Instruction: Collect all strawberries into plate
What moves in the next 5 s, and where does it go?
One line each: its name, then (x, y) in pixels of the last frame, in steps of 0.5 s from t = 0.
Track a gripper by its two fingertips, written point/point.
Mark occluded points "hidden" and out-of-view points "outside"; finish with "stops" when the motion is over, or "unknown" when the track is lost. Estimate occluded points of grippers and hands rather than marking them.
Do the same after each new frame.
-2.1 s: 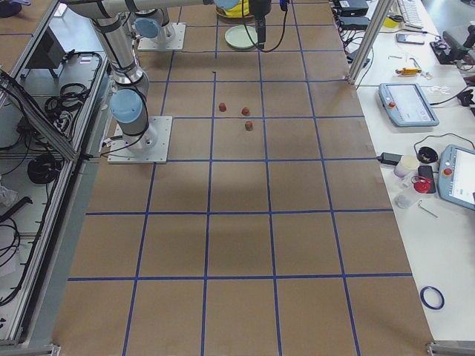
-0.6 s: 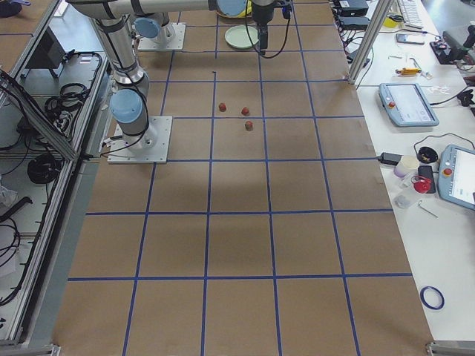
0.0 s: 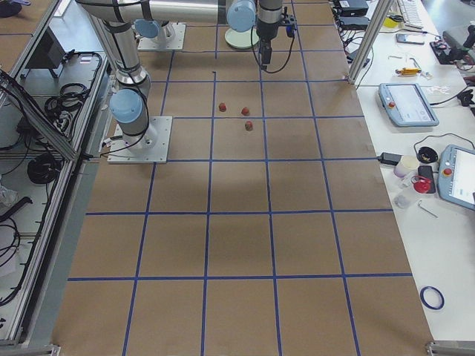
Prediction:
red strawberry: (249, 125) (249, 125) (249, 125) (250, 114) (253, 99) (255, 88) hidden hidden hidden hidden hidden
robot's right gripper: (262, 70)/(263, 85) (259, 102)/(259, 117) (249, 118)/(250, 133) (249, 123)/(249, 131) (259, 113)/(259, 119) (254, 81)/(253, 86) (245, 68)/(245, 73) (239, 68)/(240, 73) (245, 69)/(246, 82) (255, 88)/(253, 101) (252, 101)/(248, 113)

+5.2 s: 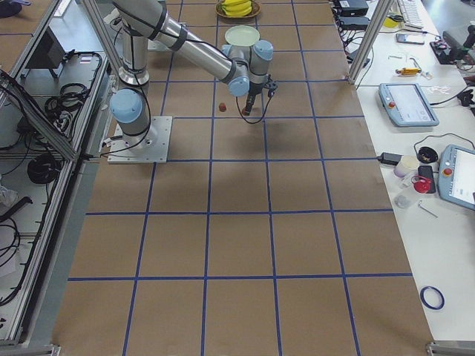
red strawberry: (246, 111) (246, 111) (249, 98) (253, 84) (252, 74) (244, 70) (236, 66) hidden hidden hidden hidden
robot's right gripper: (250, 103)/(247, 115) (248, 109)/(247, 114) (257, 100)/(256, 104) (256, 70)/(255, 75) (242, 56)/(242, 61) (238, 64)/(237, 69) (241, 59)/(239, 71) (238, 69)/(237, 81) (227, 92)/(228, 103) (225, 100)/(224, 109) (224, 106)/(224, 109)

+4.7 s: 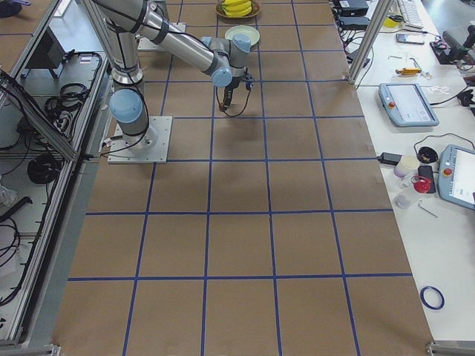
red strawberry: (222, 107) (229, 98) (236, 88) (237, 77) (238, 66) (239, 58) stops
robot's right gripper: (224, 105)/(224, 110) (226, 104)/(225, 108) (241, 83)/(240, 86) (246, 61)/(245, 65) (245, 56)/(244, 59) (242, 57)/(240, 61) (244, 51)/(241, 63) (249, 54)/(248, 66) (250, 50)/(250, 62) (255, 43)/(254, 56) (251, 35)/(248, 50)

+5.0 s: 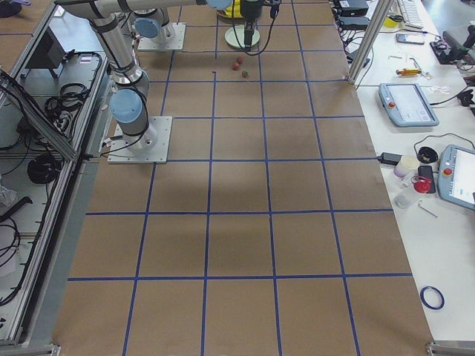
robot's left gripper: outside outside/(245, 0) outside/(245, 0) outside/(245, 5) (248, 19)/(249, 29) (244, 44)/(244, 53) (239, 55)/(240, 64) (239, 58)/(240, 65) (244, 54)/(244, 58) (246, 38)/(246, 42) (241, 37)/(240, 43)
robot's right gripper: (251, 35)/(249, 50) (252, 38)/(252, 52) (246, 44)/(245, 57) stops

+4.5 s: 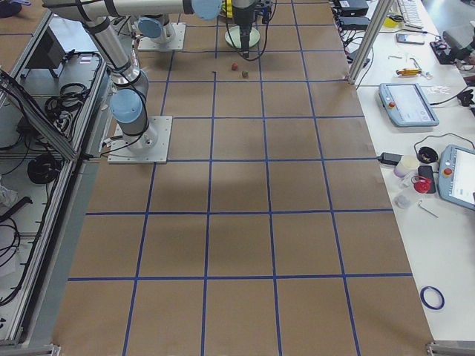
robot's left gripper: (247, 39)/(246, 43) (242, 37)/(240, 42) (243, 38)/(242, 48) (238, 53)/(238, 63) (235, 61)/(236, 70) (235, 65)/(235, 69) (242, 53)/(242, 57) (246, 32)/(246, 36) (242, 30)/(242, 36) (247, 36)/(248, 46) (250, 57)/(253, 66)

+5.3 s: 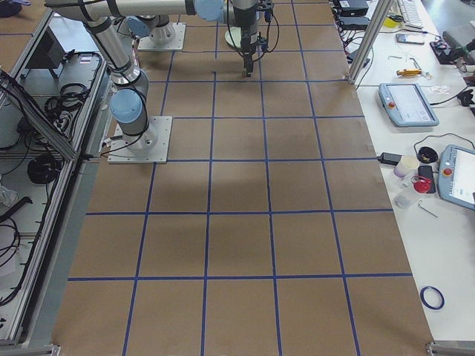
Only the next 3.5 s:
red strawberry: (245, 73) (246, 71) (246, 68) hidden hidden (240, 43) stops
robot's left gripper: (246, 67)/(249, 76) (243, 73)/(245, 78) (247, 66)/(247, 71) (245, 43)/(245, 47) (239, 32)/(238, 37) (243, 26)/(243, 35) (254, 8)/(253, 20) outside

